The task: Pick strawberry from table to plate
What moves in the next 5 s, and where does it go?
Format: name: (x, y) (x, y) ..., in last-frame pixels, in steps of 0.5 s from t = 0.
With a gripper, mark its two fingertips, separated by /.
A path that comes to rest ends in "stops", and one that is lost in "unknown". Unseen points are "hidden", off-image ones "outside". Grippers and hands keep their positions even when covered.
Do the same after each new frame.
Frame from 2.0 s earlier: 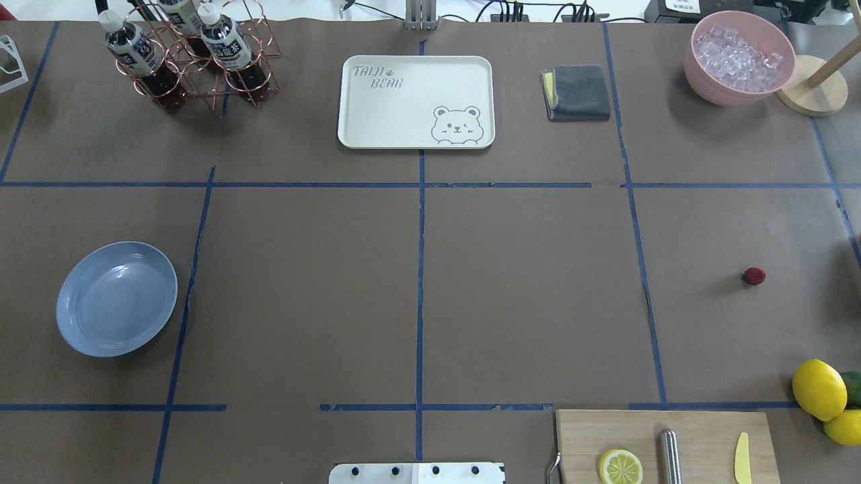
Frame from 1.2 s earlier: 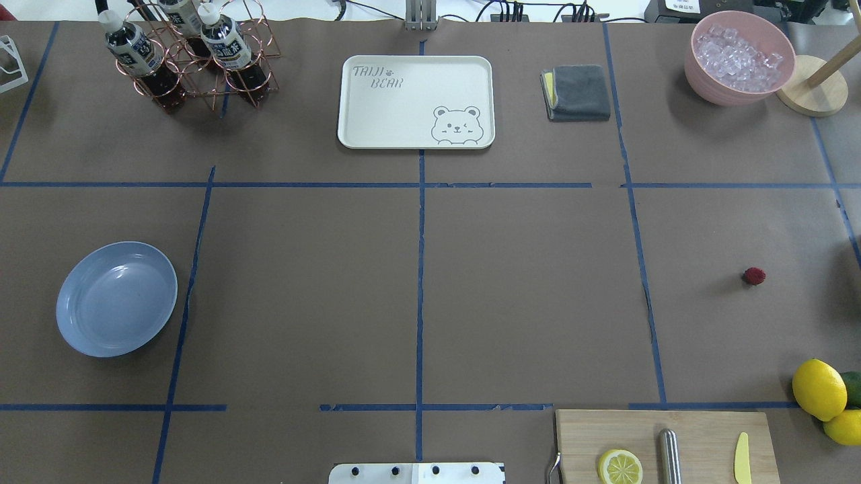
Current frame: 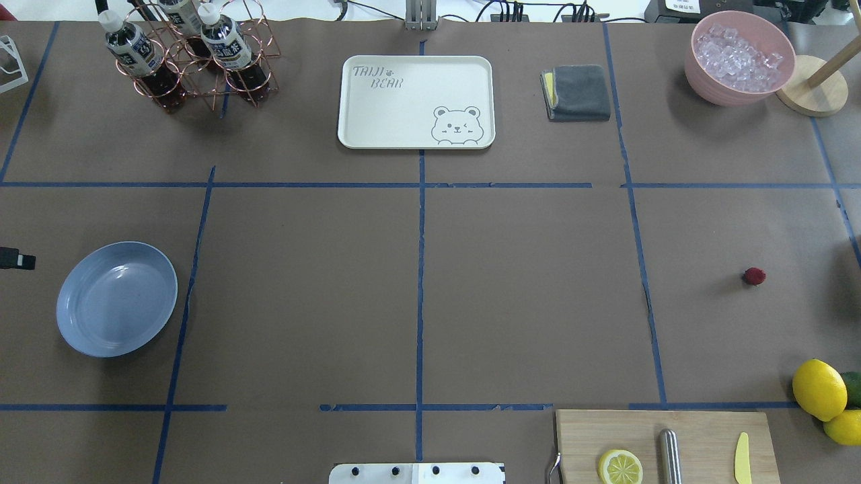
blue plate: (117, 298) (117, 298) (117, 298) (117, 298) (117, 299) (118, 295) (150, 244) (263, 211) (369, 231) (407, 262) (424, 281)
robot's left gripper: outside/(31, 263) (29, 287)/(71, 285) (47, 296)/(82, 294) (59, 299)/(78, 298) (64, 300)/(74, 299) (67, 302)/(70, 302) (84, 256)/(86, 256) (197, 206)/(199, 205) (330, 263)/(332, 261) (368, 300)/(370, 298) (358, 290)/(371, 282)
robot's right gripper: outside outside outside outside outside outside outside outside outside (859, 152)/outside (830, 166)/outside

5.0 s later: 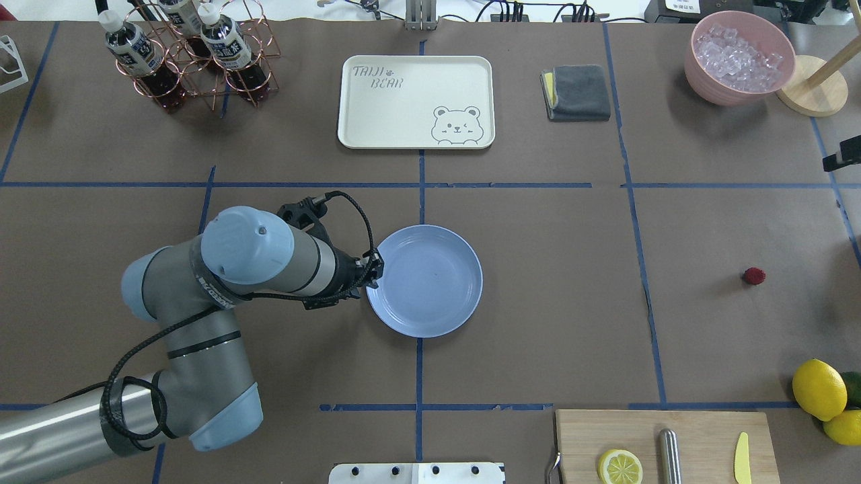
red strawberry: (753, 276) (753, 276) (753, 276) (753, 276) (753, 276) (753, 276) (754, 275) (755, 270) (719, 237) (594, 210) (516, 234)
robot's left gripper: (361, 292)/(372, 286) (303, 243)/(350, 220) (265, 193)/(316, 172) (258, 188)/(309, 166) (251, 192)/(302, 171) (250, 194)/(302, 173) (251, 194)/(302, 173) (249, 190)/(301, 169) (205, 167)/(259, 154) (84, 140)/(142, 143) outside/(11, 134)
robot's right gripper: (834, 164)/outside (767, 215)/(813, 217) (742, 264)/(788, 262) (741, 278)/(783, 275) (741, 276)/(771, 273) (741, 273)/(771, 270) (743, 272)/(770, 269) (748, 262)/(765, 260) (705, 218)/(723, 217) (586, 201)/(606, 201) (482, 239)/(502, 239)

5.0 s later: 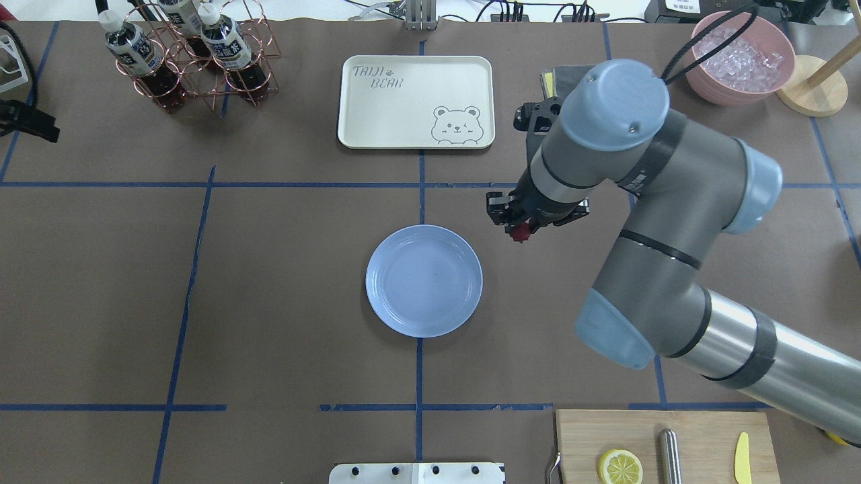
red strawberry: (521, 231) (456, 263) (420, 277) stops
robot's left gripper: outside/(19, 134) outside outside outside outside outside outside outside outside outside outside
robot's right gripper: (487, 237)/(507, 237) (429, 269)/(448, 268) (411, 272)/(429, 271) (412, 272)/(430, 271) (414, 273)/(434, 272) (399, 270)/(446, 267) (412, 225)/(466, 225) (559, 184)/(621, 176) (739, 159)/(800, 141) outside outside

